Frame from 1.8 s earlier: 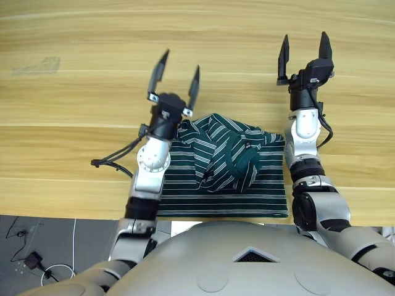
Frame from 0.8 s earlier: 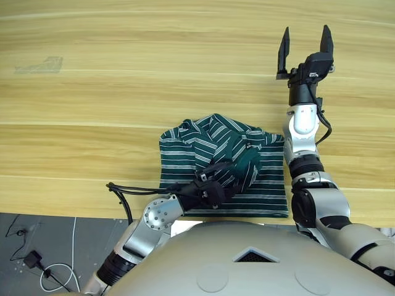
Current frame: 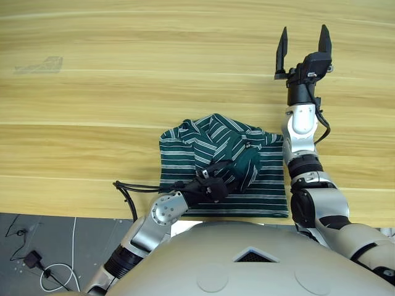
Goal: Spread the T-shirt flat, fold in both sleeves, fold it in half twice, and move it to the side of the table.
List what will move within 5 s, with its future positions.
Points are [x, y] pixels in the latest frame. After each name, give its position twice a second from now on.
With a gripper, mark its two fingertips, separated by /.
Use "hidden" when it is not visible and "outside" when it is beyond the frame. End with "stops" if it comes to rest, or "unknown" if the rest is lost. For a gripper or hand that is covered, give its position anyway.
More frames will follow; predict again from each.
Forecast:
green striped T-shirt: [222, 170] [222, 170] [222, 169] [222, 168] [222, 168] [221, 168] [224, 128] [229, 60] [227, 49] [218, 91] [214, 119]
left gripper: [233, 161]/[239, 181] [229, 159]/[231, 168] [217, 131]/[219, 136] [210, 115]/[212, 119] [208, 115]/[211, 120] [205, 113]/[208, 118] [203, 112]/[206, 117] outside [211, 94]/[210, 99] [201, 138]/[200, 143] [199, 166]/[196, 183]
right gripper: [286, 26]/[324, 24] [286, 26]/[324, 24] [275, 49]/[313, 36] [260, 92]/[290, 75] [247, 137]/[263, 125] [244, 147]/[252, 141] [247, 139]/[251, 138] outside [246, 68]/[249, 63] [241, 124]/[244, 120] [242, 166]/[243, 158]

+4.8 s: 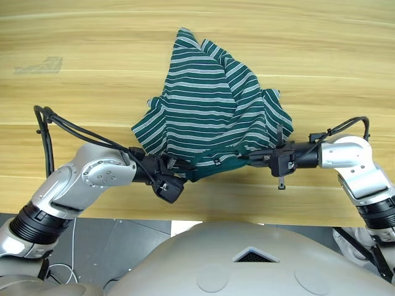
green striped T-shirt: [213, 116] [215, 123] [216, 126] [217, 125] [219, 127] [219, 130] [219, 134] [220, 133] [223, 131] [228, 133] [232, 138]
left gripper: [195, 165]/[194, 169] [206, 167]/[199, 203] [191, 107]/[191, 152] [177, 77]/[182, 117] [178, 78]/[183, 117] [182, 68]/[187, 108] [186, 58]/[192, 100] [185, 56]/[191, 97] [181, 57]/[188, 96] [183, 72]/[188, 109] [188, 83]/[192, 120]
right gripper: [238, 158]/[241, 155] [248, 179]/[246, 164] [268, 139]/[270, 121] [284, 111]/[288, 96] [278, 102]/[283, 87] [264, 82]/[270, 65] [250, 62]/[257, 44] [249, 69]/[256, 51] [260, 76]/[269, 58] [276, 77]/[286, 60] [278, 79]/[286, 65]

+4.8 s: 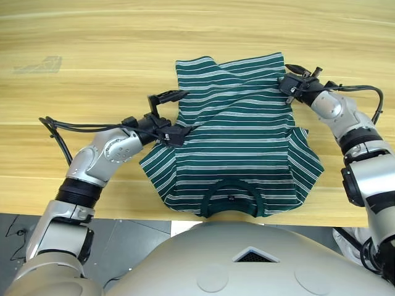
green striped T-shirt: [232, 141] [232, 134] [230, 133] [228, 132] stops
left gripper: [190, 92]/[193, 128] [184, 70]/[191, 107] [177, 69]/[188, 106] [171, 68]/[185, 104] [159, 89]/[171, 118] [144, 126]/[149, 141] [139, 146]/[138, 155] [146, 145]/[141, 153] [143, 150]/[141, 153] [133, 142]/[134, 143] [159, 143]/[162, 145]
right gripper: [278, 80]/[285, 65] [278, 78]/[287, 64] [288, 59]/[299, 45] [298, 40]/[311, 26] [317, 26]/[335, 13] [343, 15]/[365, 5] [358, 10]/[382, 0] [356, 13]/[378, 0] [354, 16]/[377, 2] [351, 20]/[373, 6] [348, 24]/[369, 10]

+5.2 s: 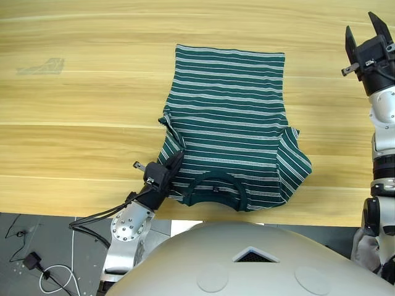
left gripper: [181, 150]/[185, 153] [187, 155]/[192, 160] [143, 129]/[155, 131] [99, 103]/[118, 102] [65, 82]/[89, 80] [71, 83]/[94, 81] [76, 85]/[99, 83] [81, 86]/[103, 84] [84, 86]/[106, 84] [86, 88]/[109, 86] [90, 91]/[114, 90]
right gripper: [347, 25]/[369, 11] [346, 35]/[367, 22] [333, 86]/[348, 74] [320, 137]/[329, 126] [309, 176]/[314, 166] [308, 169]/[311, 161] [307, 162]/[308, 156] [309, 154]/[308, 150] [315, 152]/[319, 146] [311, 158]/[317, 150] [305, 156]/[306, 151]

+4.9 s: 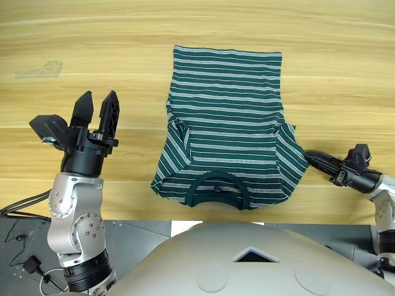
left gripper: [90, 91]/[114, 90] [91, 92]/[114, 91] [92, 92]/[115, 92] [92, 93]/[115, 92] [93, 93]/[116, 92] [95, 91]/[118, 91] [97, 90]/[120, 90] [95, 86]/[120, 91] [90, 80]/[120, 92] [98, 91]/[127, 103] [126, 129]/[144, 131]
right gripper: [304, 157]/[305, 152] [305, 154]/[307, 149] [302, 161]/[312, 149] [302, 161]/[313, 147] [297, 161]/[308, 149] [290, 161]/[298, 152] [283, 161]/[288, 156] [283, 144]/[291, 136] [286, 116]/[301, 100] [287, 111]/[303, 95] [281, 139]/[293, 134]

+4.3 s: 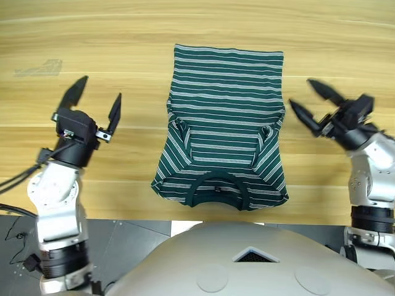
green striped T-shirt: [223, 128] [224, 128] [224, 128] [224, 128] [224, 128] [219, 141] [217, 143] [215, 128] [213, 109] [211, 102] [218, 98]
left gripper: [87, 76]/[120, 92] [115, 114]/[138, 120] [142, 152]/[155, 147] [164, 182]/[170, 171] [164, 180]/[167, 176] [159, 199]/[161, 193] [150, 187]/[153, 181] [149, 137]/[153, 137] [151, 79]/[155, 86] [97, 45]/[121, 54] [76, 8]/[119, 13]
right gripper: [289, 99]/[307, 79] [284, 127]/[297, 118] [278, 156]/[286, 157] [273, 180]/[277, 187] [272, 181]/[275, 185] [282, 185]/[282, 180] [288, 176]/[286, 169] [276, 131]/[278, 122] [262, 78]/[268, 67] [256, 67]/[273, 39] [251, 67]/[261, 38]

